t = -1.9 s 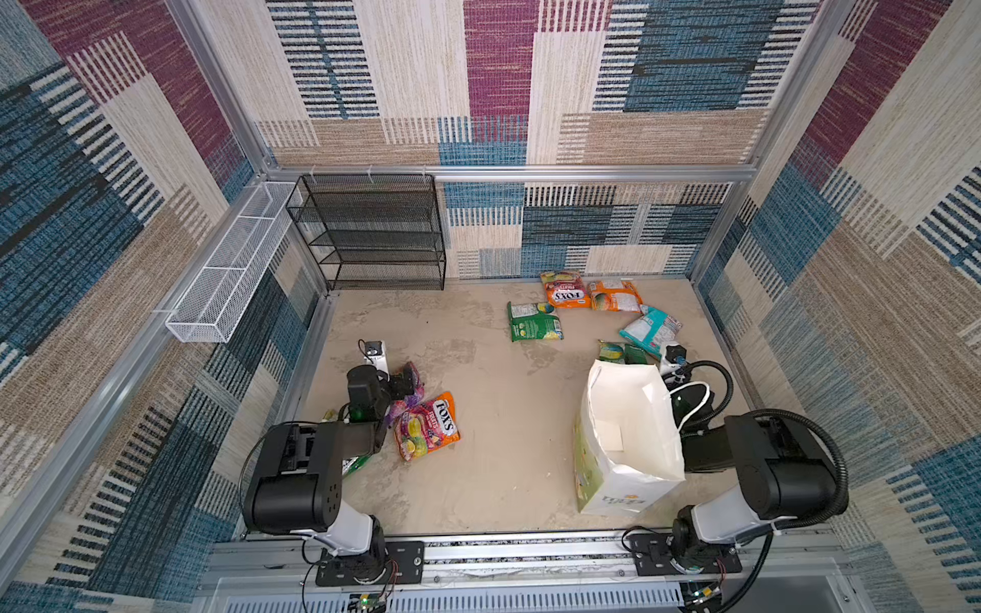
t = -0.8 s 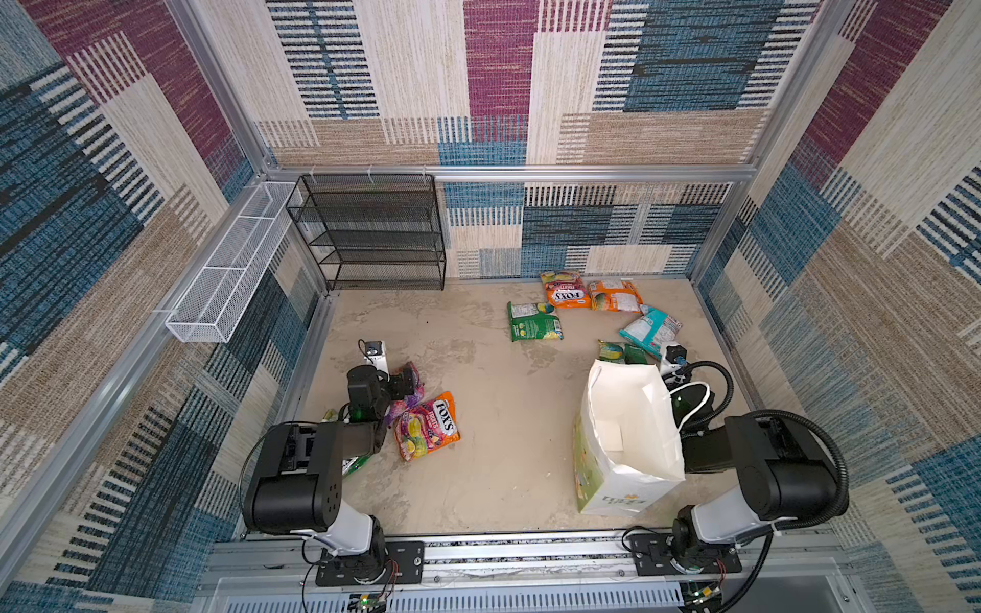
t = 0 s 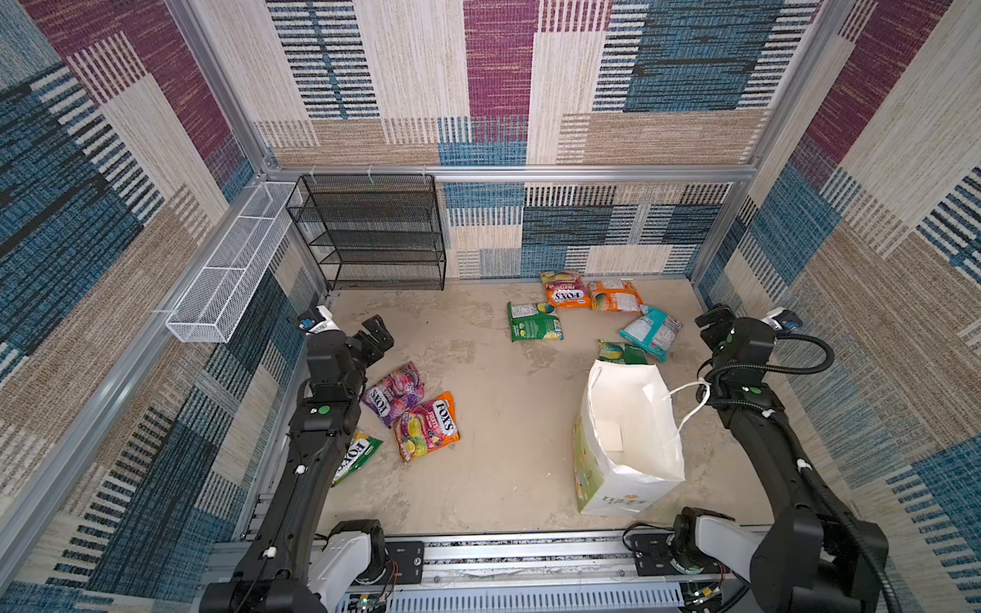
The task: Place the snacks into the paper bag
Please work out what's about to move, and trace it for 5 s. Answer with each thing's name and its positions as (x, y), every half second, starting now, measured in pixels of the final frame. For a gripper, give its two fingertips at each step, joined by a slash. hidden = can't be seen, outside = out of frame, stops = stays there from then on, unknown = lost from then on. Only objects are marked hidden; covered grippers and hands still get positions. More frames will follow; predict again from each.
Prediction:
white paper bag: (627, 438) (627, 438) (627, 438) (628, 438) (617, 426) (581, 359) (549, 365) (544, 365) (541, 364) stops
orange Fox's candy packet: (426, 428) (426, 428) (426, 428) (426, 428) (426, 428) (426, 428) (426, 428) (432, 420) (439, 396) (456, 336) (509, 306)
robot's left gripper: (345, 342)/(379, 318) (377, 360)/(402, 336) (384, 377)/(413, 358) (386, 384)/(415, 365) (380, 390)/(410, 369) (391, 455)/(415, 422) (403, 458)/(422, 430) (411, 441)/(415, 434) (418, 401)/(418, 400) (433, 327)/(434, 327) (531, 288)/(532, 288)
robot's right gripper: (717, 305)/(743, 338) (691, 283)/(722, 308) (663, 346)/(698, 365) (654, 399)/(674, 408) (659, 399)/(660, 399) (613, 335)/(613, 336) (576, 334)/(577, 334) (570, 334)/(571, 334) (572, 328)/(572, 328) (568, 325)/(569, 325) (556, 330)/(557, 330)

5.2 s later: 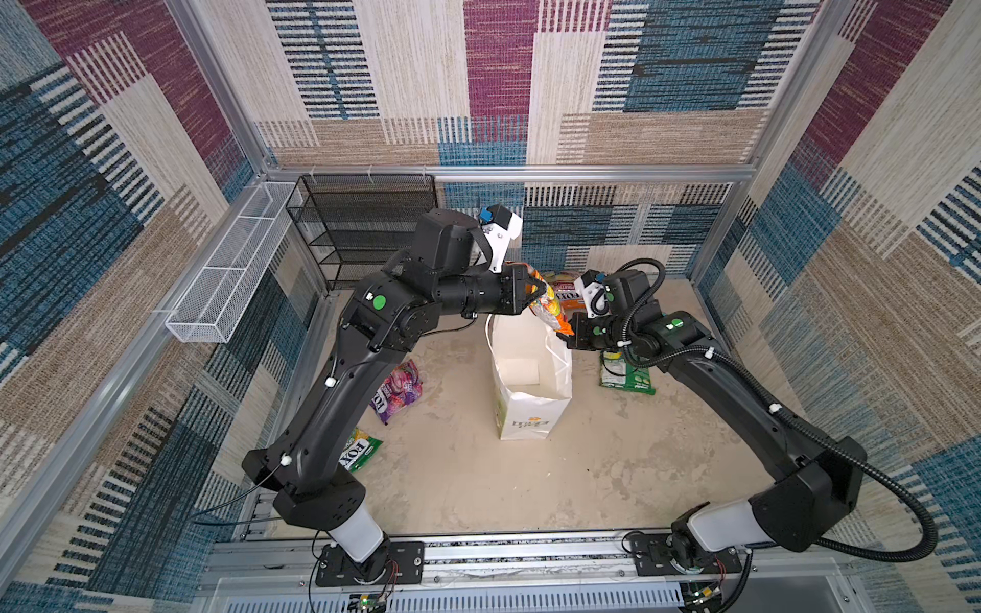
orange Fox's candy packet: (547, 305) (538, 329) (537, 334) (532, 372) (525, 381) stops
robot's left gripper: (544, 288)/(545, 288) (533, 310)/(534, 310) (535, 314)/(537, 314) (531, 315)/(573, 317) (456, 331)/(502, 339) (387, 424)/(427, 402) (389, 429)/(406, 396) (384, 427)/(395, 400) (388, 420)/(391, 409) (383, 391)/(383, 390) (377, 374)/(378, 374)

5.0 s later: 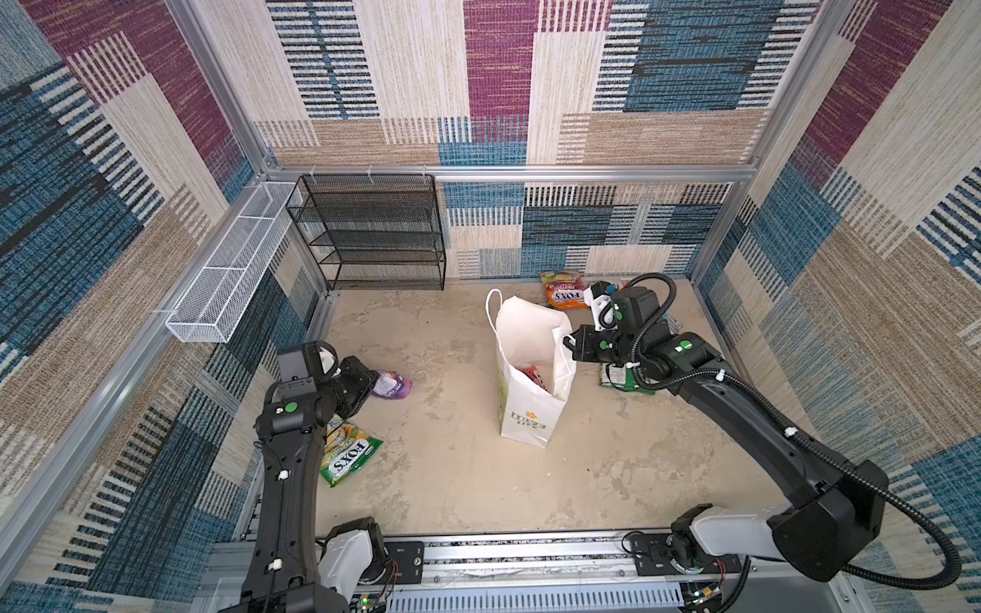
purple Fox's candy packet: (386, 385) (419, 340) (481, 299) (549, 309) (549, 330) (550, 354) (549, 371) stops
robot's left gripper: (377, 375)/(378, 374) (406, 325)/(407, 324) (476, 272)/(477, 272) (548, 286)/(549, 286) (556, 314)/(558, 314) (559, 338)/(560, 338) (543, 336)/(574, 343) (543, 318)/(583, 325) (428, 362)/(476, 362) (370, 452)/(406, 421) (360, 492)/(380, 448)

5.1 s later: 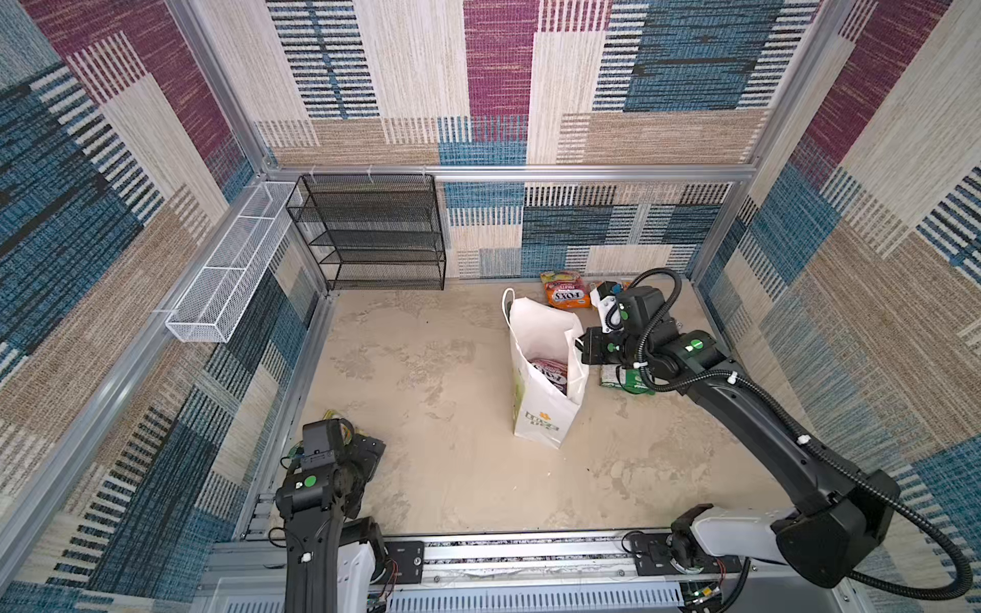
green and yellow Fox's candy packet: (337, 447) (337, 447) (337, 446) (340, 434) (344, 420) (352, 401) (390, 347) (451, 299) (523, 310) (555, 331) (558, 345)
robot's left gripper: (358, 494)/(377, 449) (347, 496)/(357, 450) (345, 487)/(352, 451) (349, 469)/(352, 448) (352, 450)/(352, 449) (357, 410)/(358, 407) (391, 357)/(393, 355) (447, 314)/(448, 313) (531, 321)/(533, 321) (544, 346)/(547, 347) (539, 354)/(542, 355)

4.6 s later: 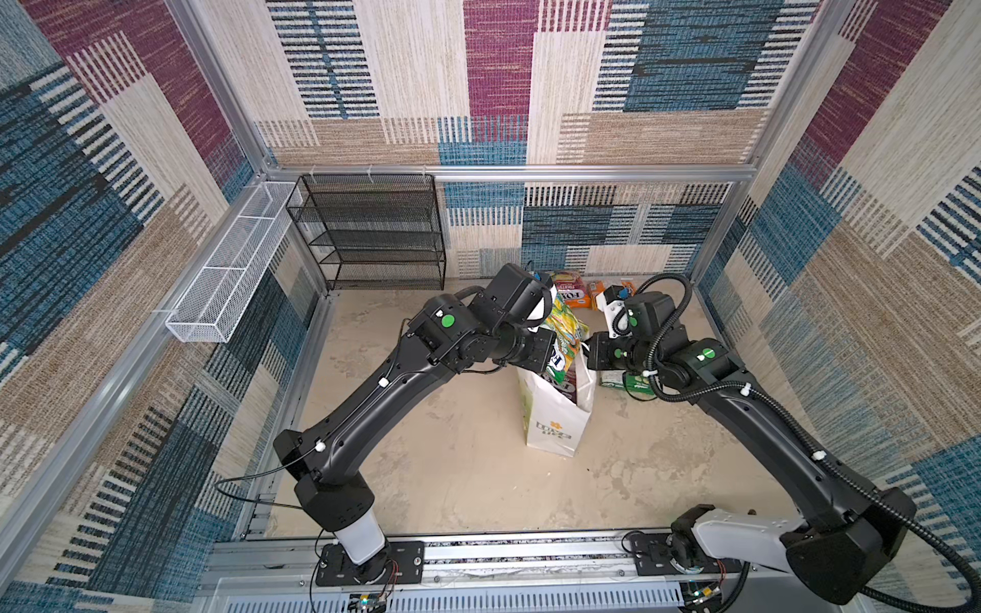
white paper bag: (556, 383) (557, 384) (558, 385) (559, 385) (565, 386) (564, 385) (563, 385) (564, 385) (555, 382) (527, 375) (500, 368)
purple Fox's candy packet: (558, 388) (560, 389) (561, 389) (561, 389) (567, 388) (565, 387) (565, 386) (566, 386) (556, 384) (528, 379) (500, 374)
green and yellow Fox's candy packet: (558, 336) (558, 347) (559, 358) (565, 368) (568, 379) (569, 378) (569, 377) (571, 377) (562, 377) (531, 376) (500, 376)
robot's left gripper: (546, 351)/(549, 352) (541, 356)/(544, 357) (544, 368)/(547, 369) (561, 354)/(583, 361) (521, 344)/(570, 361) (473, 367)/(518, 369) (502, 371)/(545, 370) (508, 359)/(550, 356) (514, 348)/(531, 346) (545, 345)/(547, 344) (467, 351)/(468, 351)
robot's right gripper: (580, 347)/(580, 347) (581, 348)/(582, 348) (582, 348)/(583, 348) (583, 348)/(583, 348) (591, 351)/(591, 351) (591, 351)/(592, 351) (591, 352)/(591, 352) (591, 353)/(591, 353) (591, 354)/(592, 354) (573, 336)/(574, 336) (517, 320)/(517, 320)

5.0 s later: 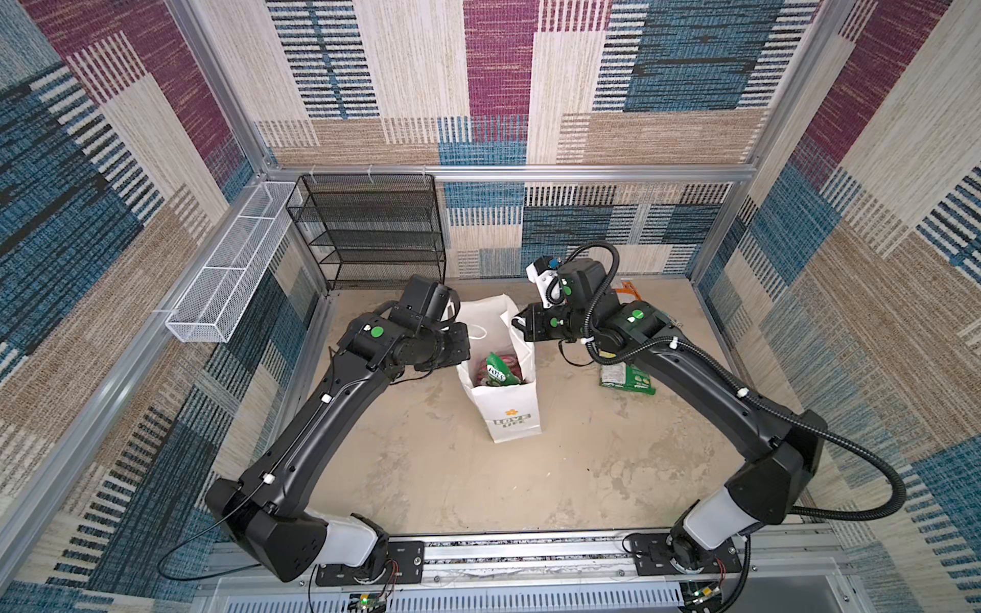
white paper bag: (498, 368) (486, 374) (478, 376) stops
purple Fox's candy packet: (498, 374) (488, 379) (482, 381) (474, 381) stops
green and yellow Fox's candy packet: (498, 375) (490, 379) (484, 382) (479, 383) stops
green snack packet: (627, 368) (627, 368) (627, 368) (627, 368) (627, 368) (627, 368) (618, 364) (610, 369) (628, 357) (628, 319) (567, 287)
robot's left gripper: (463, 350)/(465, 350) (442, 357)/(443, 356) (444, 357)/(445, 357) (439, 359)/(440, 358) stops
robot's right gripper: (514, 320)/(514, 320) (504, 324)/(506, 325) (491, 294)/(517, 294) (581, 281)/(620, 287) (627, 355)/(657, 374) (626, 369)/(650, 389) (626, 371)/(644, 389) (631, 376)/(634, 379) (638, 355)/(638, 356) (640, 302)/(640, 302) (586, 263)/(586, 263)

